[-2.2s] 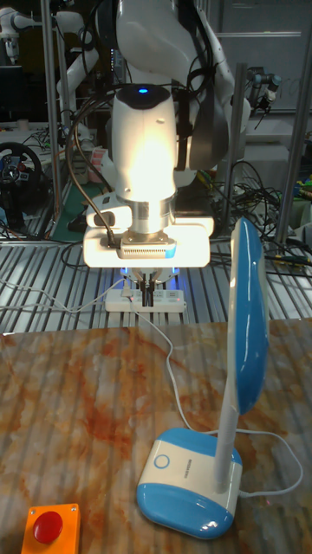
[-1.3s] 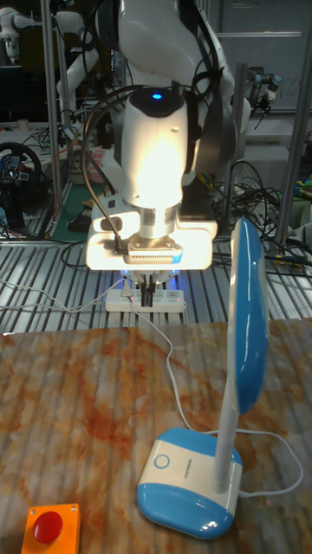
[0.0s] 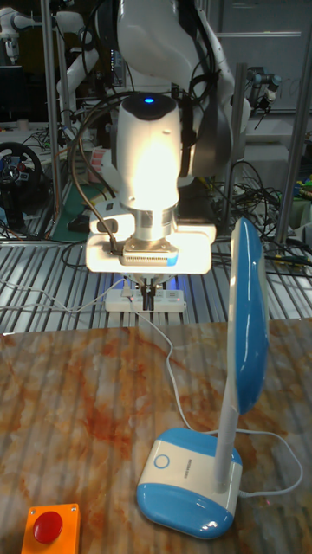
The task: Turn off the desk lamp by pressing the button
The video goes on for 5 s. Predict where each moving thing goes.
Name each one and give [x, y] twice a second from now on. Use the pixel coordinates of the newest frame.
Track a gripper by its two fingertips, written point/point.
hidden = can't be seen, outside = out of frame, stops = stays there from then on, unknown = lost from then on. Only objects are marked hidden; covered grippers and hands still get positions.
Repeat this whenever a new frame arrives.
robot gripper: [145, 310]/[151, 310] [144, 328]/[150, 328] [143, 347]/[149, 347] [141, 365]/[147, 365] [142, 375]/[148, 375] [141, 380]/[147, 380] [141, 382]/[147, 382] [144, 389]/[150, 390] [146, 404]/[151, 405] [147, 420]/[153, 421] [149, 433]/[155, 432]

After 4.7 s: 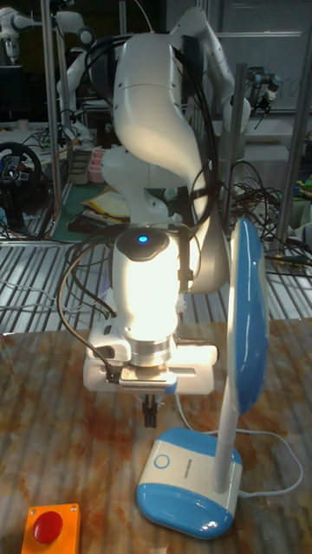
robot gripper: [148, 427]/[154, 427] [150, 436]/[156, 436] [151, 444]/[157, 444] [151, 451]/[156, 451] [152, 456]/[159, 455] [154, 460]/[161, 459] [155, 463]/[161, 462] [154, 463]/[160, 462] [153, 463]/[159, 462] [151, 464]/[157, 463] [151, 466]/[158, 465]

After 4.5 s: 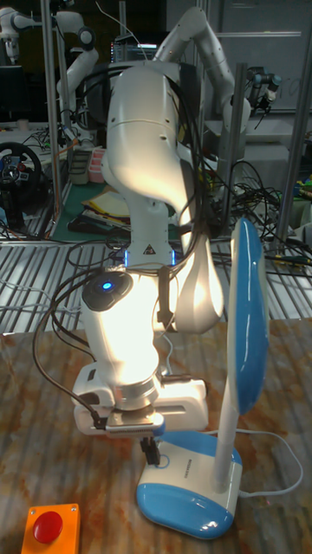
robot gripper: [151, 464]/[157, 463] [151, 466]/[158, 465] [152, 468]/[159, 467] [152, 466]/[159, 465] [153, 460]/[160, 460] [154, 455]/[160, 455] [154, 443]/[160, 443] [154, 416]/[160, 416] [150, 396]/[156, 397] [142, 382]/[148, 382] [139, 371]/[144, 371]

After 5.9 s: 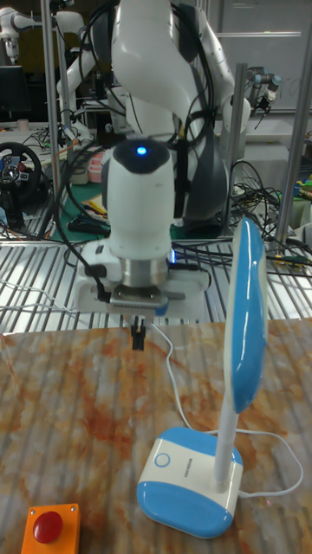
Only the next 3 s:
robot gripper: [135, 349]/[141, 350] [133, 321]/[139, 322] [134, 308]/[140, 308] [134, 292]/[140, 293] [135, 276]/[141, 277] [136, 272]/[142, 273] [137, 277]/[143, 277]

